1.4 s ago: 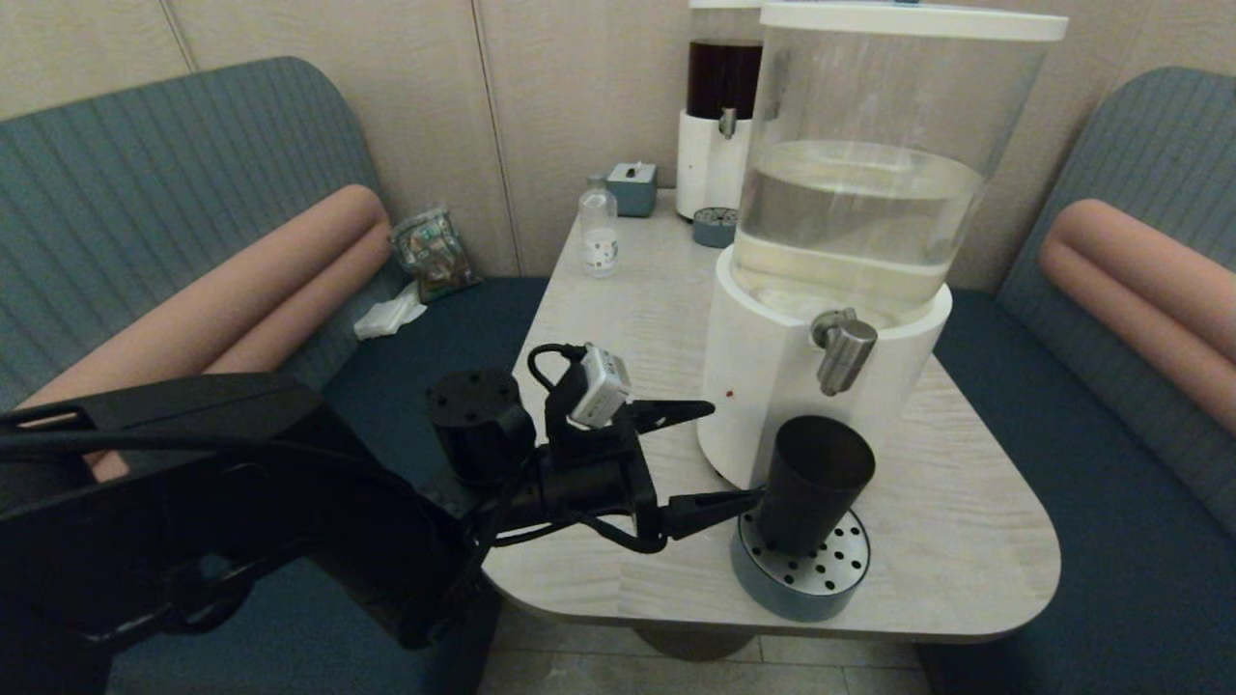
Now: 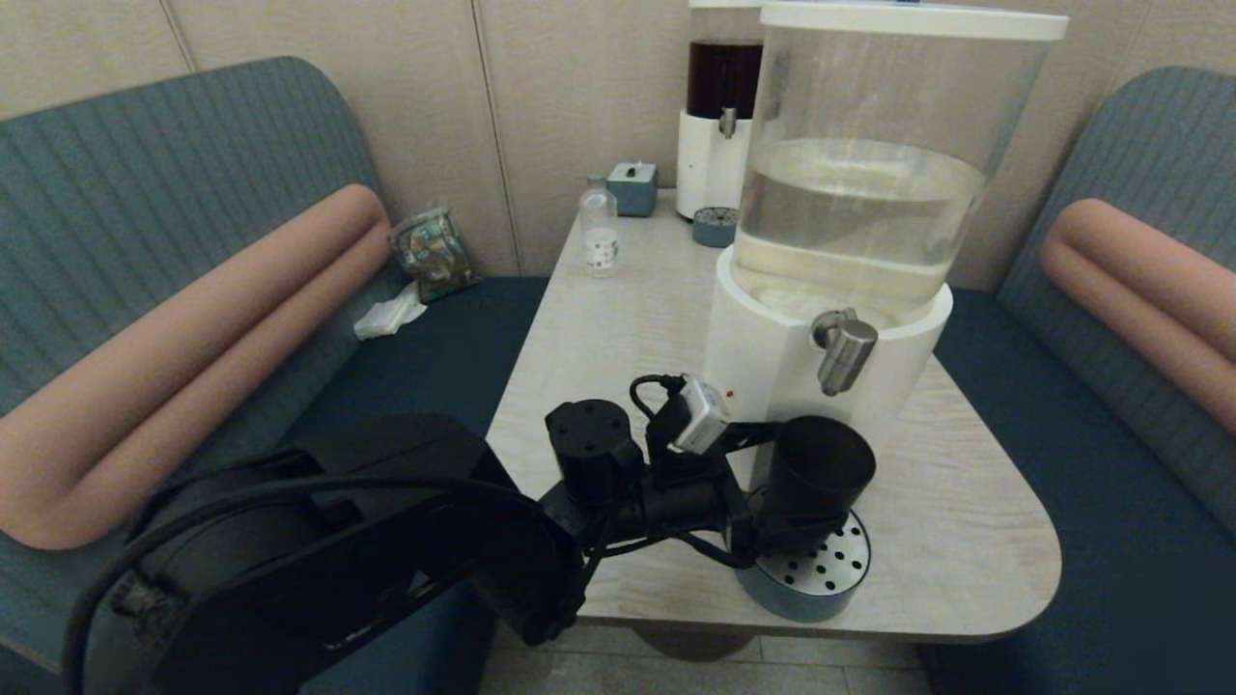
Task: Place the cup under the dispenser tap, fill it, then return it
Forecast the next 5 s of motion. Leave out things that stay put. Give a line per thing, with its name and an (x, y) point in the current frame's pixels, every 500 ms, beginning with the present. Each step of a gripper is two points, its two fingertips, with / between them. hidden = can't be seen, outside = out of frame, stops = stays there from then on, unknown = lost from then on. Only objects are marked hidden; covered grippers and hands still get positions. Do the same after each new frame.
dark plastic cup: (813, 486) (805, 479) (795, 483) (775, 485) (670, 430) (580, 381) (556, 360) stops
robot's left gripper: (785, 424)/(839, 507) (793, 426)/(838, 492) (797, 433)/(830, 478) (775, 446)/(809, 492) (680, 412)/(712, 450) (574, 350)/(603, 373) (551, 339)/(578, 355) (547, 350)/(578, 368) (541, 352)/(582, 376) (523, 402)/(570, 428) (464, 364)/(523, 402)

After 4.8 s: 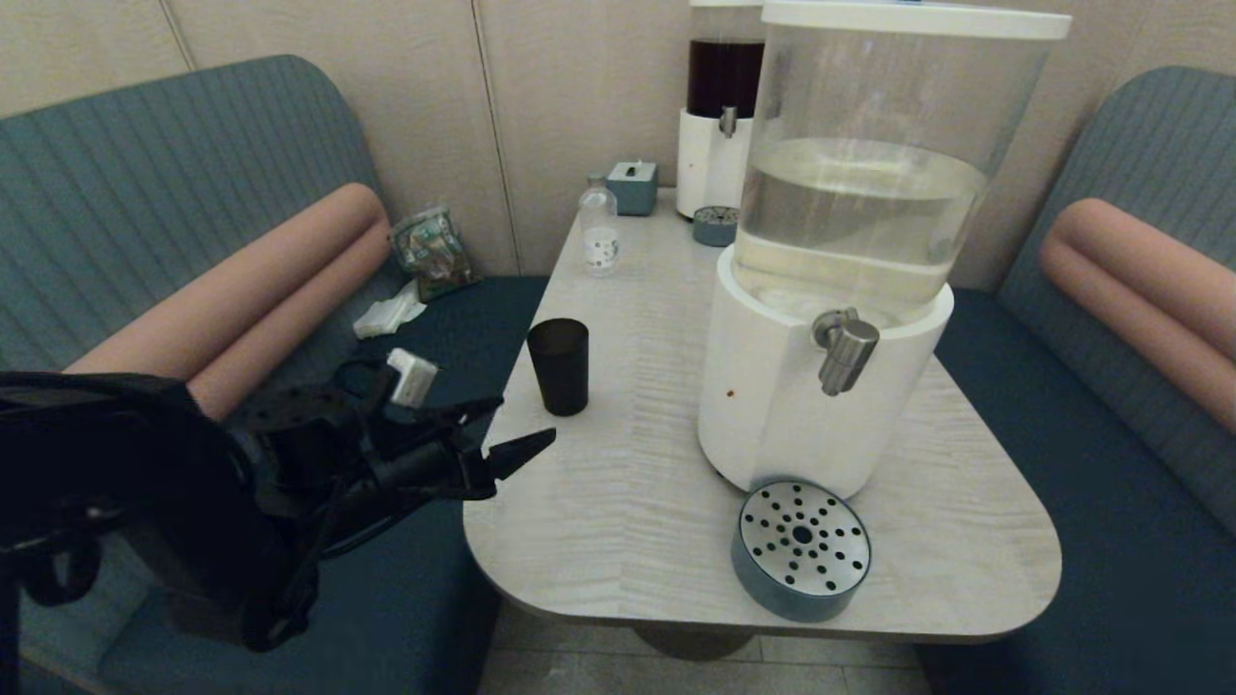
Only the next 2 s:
robot's left gripper: (499, 397)/(551, 427) (361, 343)/(421, 385) (73, 386)/(75, 388) outside outside

